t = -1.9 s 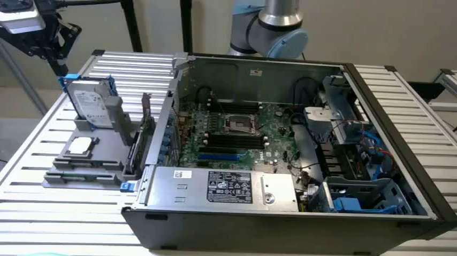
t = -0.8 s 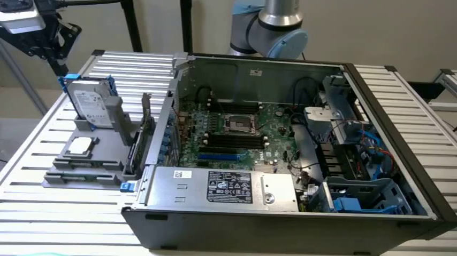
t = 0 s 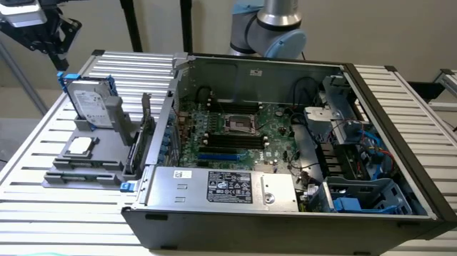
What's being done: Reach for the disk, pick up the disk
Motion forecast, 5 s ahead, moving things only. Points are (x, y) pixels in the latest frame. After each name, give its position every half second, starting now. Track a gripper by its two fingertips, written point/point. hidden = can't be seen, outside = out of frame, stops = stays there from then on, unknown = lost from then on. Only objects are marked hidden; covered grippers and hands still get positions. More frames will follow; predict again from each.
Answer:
black robot gripper: (61, 70)/(65, 69) (59, 63)/(63, 62) (58, 60)/(62, 59) stops

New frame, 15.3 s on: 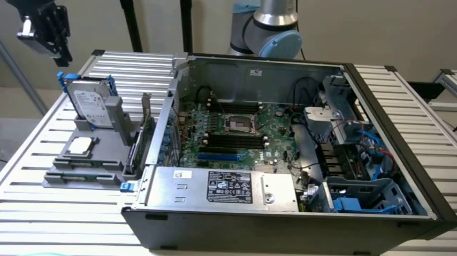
black robot gripper: (63, 66)/(68, 61) (61, 68)/(69, 58) (60, 70)/(70, 56) (61, 74)/(72, 59) (63, 77)/(74, 63) (65, 81)/(75, 66) (67, 84)/(77, 70) (69, 87)/(79, 73) (70, 91)/(80, 76) (72, 94)/(82, 79) (73, 96)/(83, 82)

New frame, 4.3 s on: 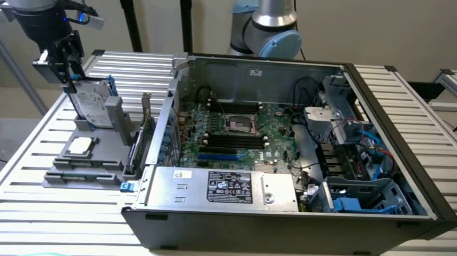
black robot gripper: (71, 92)/(81, 78) (73, 95)/(82, 81) (74, 98)/(84, 83) (74, 98)/(82, 85) (75, 97)/(81, 86) (75, 97)/(80, 87) (75, 97)/(79, 88) (75, 96)/(78, 90) stops

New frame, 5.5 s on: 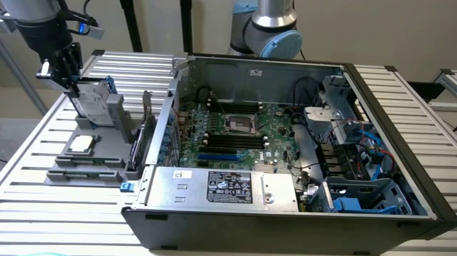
hard disk in blue caddy: (94, 101) (94, 101) (94, 99) (92, 94) (90, 89) (88, 82) (86, 74) (87, 65) (92, 56) (98, 48) (103, 40)
black robot gripper: (74, 97)/(76, 92) (74, 97)/(76, 92) (73, 95)/(75, 90) (70, 89)/(72, 84) (68, 83)/(70, 78) (64, 76)/(66, 71) (61, 66)/(63, 61) (61, 57)/(63, 52) (65, 47)/(67, 42) (71, 37)/(73, 32) (76, 28)/(79, 23)

